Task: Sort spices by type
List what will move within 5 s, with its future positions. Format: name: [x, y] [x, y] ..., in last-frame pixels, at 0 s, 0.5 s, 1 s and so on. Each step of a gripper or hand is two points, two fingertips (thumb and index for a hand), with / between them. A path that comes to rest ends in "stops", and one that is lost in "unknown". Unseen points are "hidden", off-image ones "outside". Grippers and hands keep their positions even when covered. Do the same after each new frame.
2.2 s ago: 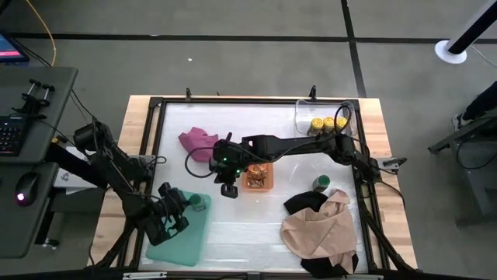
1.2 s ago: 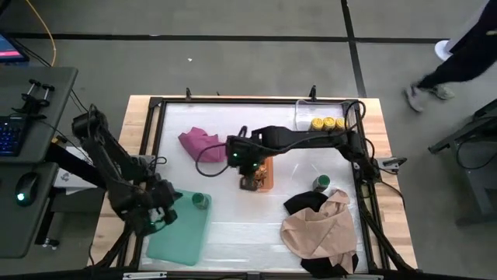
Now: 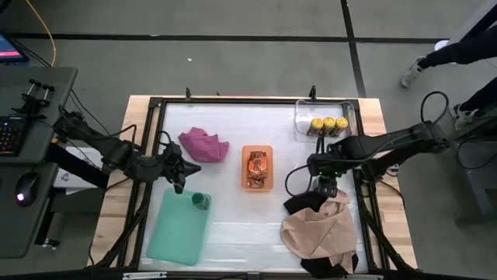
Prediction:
green-lidded spice jar: [320, 184] [320, 184] [301, 177] [282, 169] [263, 161] [228, 186] [220, 189] [218, 187] [217, 187] [192, 191] [176, 195]
hand on the right: outside outside outside outside outside outside [455, 26]/[447, 30] [464, 33]/[455, 38] [458, 48]/[450, 52] [455, 50]/[447, 53] [472, 64]/[464, 66]
robot's left gripper: [201, 168]/[201, 168] [204, 174]/[204, 174] [205, 176]/[205, 176] [208, 167]/[208, 167] [205, 177]/[206, 186] [202, 184]/[202, 197] [218, 182]/[217, 196] [224, 185]/[224, 198] [224, 187]/[223, 197] [193, 192]/[193, 201] [178, 194]/[178, 204]
robot's right gripper: [322, 183]/[324, 171] [325, 186]/[326, 169] [321, 190]/[322, 175] [317, 184]/[318, 174] [271, 165]/[274, 155] [231, 191]/[230, 179] [228, 192]/[227, 181] [224, 193]/[223, 181] [224, 193]/[223, 180] [228, 183]/[230, 161] [229, 188]/[236, 168]

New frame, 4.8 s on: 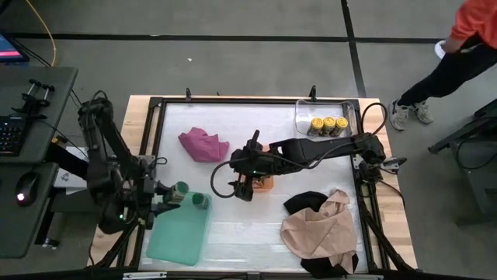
green-lidded spice jar: [177, 194] [176, 199] [179, 209] [183, 210] [186, 210] [189, 210] [195, 211] [197, 213] [200, 214] stops
hand on the right: [454, 51]/[446, 53] [479, 69]/[471, 72] [473, 63]/[464, 68] [488, 57]/[479, 61] outside outside outside outside outside outside outside
robot's left gripper: [180, 194]/[180, 204] [179, 201]/[179, 211] [182, 211]/[183, 220] [182, 211]/[183, 220] [185, 208]/[186, 217] [190, 206]/[192, 215] [195, 209]/[197, 218] [197, 210]/[199, 220] [201, 209]/[204, 218] stops
robot's right gripper: [229, 183]/[235, 163] [229, 204]/[234, 182] [215, 217]/[220, 195] [191, 212]/[197, 202] [194, 202]/[194, 202] [204, 204]/[204, 204] [204, 208]/[204, 208] [203, 209]/[203, 209] [204, 209]/[204, 209] [211, 206]/[211, 206] [211, 209]/[211, 209]

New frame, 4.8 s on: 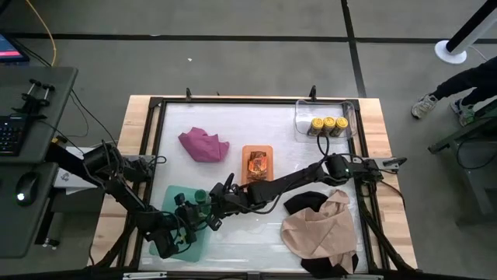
hand on the right: outside outside outside outside outside outside outside outside [475, 44]/[467, 46] [470, 36]/[462, 38] [441, 50]/[433, 52]
robot's left gripper: [203, 207]/[206, 219] [205, 206]/[208, 218] [203, 211]/[206, 219] [204, 207]/[207, 215] [210, 207]/[214, 214] [212, 205]/[216, 213] [213, 202]/[218, 211] [211, 203]/[216, 213] [208, 207]/[212, 219] [199, 200]/[203, 213] [192, 186]/[195, 200]

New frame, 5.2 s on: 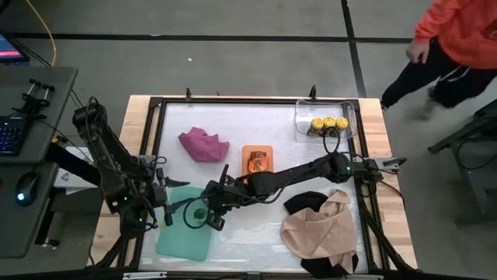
green-lidded spice jar: [200, 215] [201, 216] [202, 216] [203, 214] [206, 211] [207, 209] stops
hand on the right: [424, 61]/[415, 64] [435, 140]/[426, 142] outside outside outside outside outside outside outside outside outside
robot's left gripper: [190, 184]/[193, 198] [186, 205]/[184, 218] [193, 231]/[193, 231] [198, 222]/[198, 222] [203, 212]/[203, 212] [193, 214]/[193, 214] [162, 211]/[162, 211] [155, 234]/[155, 234] [162, 246]/[162, 246] [158, 245]/[158, 245] [176, 200]/[176, 200]
robot's right gripper: [208, 206]/[208, 206] [212, 210]/[212, 210] [223, 220]/[223, 220] [222, 219]/[222, 219] [222, 219]/[222, 219] [223, 220]/[223, 220] [246, 219]/[246, 219] [259, 229]/[259, 229] [269, 232]/[269, 232] [262, 229]/[262, 229] [281, 197]/[281, 197]

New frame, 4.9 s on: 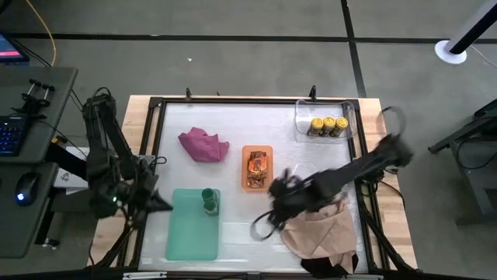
robot's left gripper: [171, 213]/[171, 213] [197, 148]/[197, 148] [218, 136]/[218, 136] [197, 140]/[197, 140] [197, 144]/[197, 144] stops
robot's right gripper: [271, 207]/[271, 207] [298, 163]/[298, 163] [308, 153]/[308, 153] [311, 147]/[311, 147] [318, 165]/[318, 165] [313, 159]/[313, 159] [310, 158]/[310, 158] [308, 162]/[308, 162] [313, 158]/[313, 158] stops

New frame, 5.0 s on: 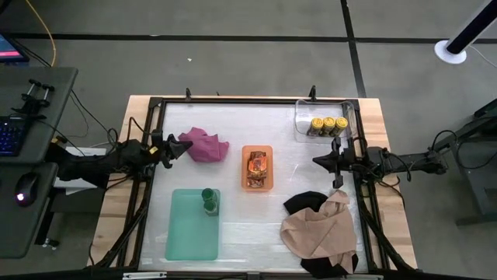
hand on the left: outside outside outside outside outside outside outside outside outside [0, 185]/[9, 178] [6, 187]/[18, 172]
robot's left gripper: [193, 143]/[193, 143] [193, 144]/[193, 144] [194, 144]/[194, 144] [195, 146]/[195, 146] [196, 162]/[196, 162] stops

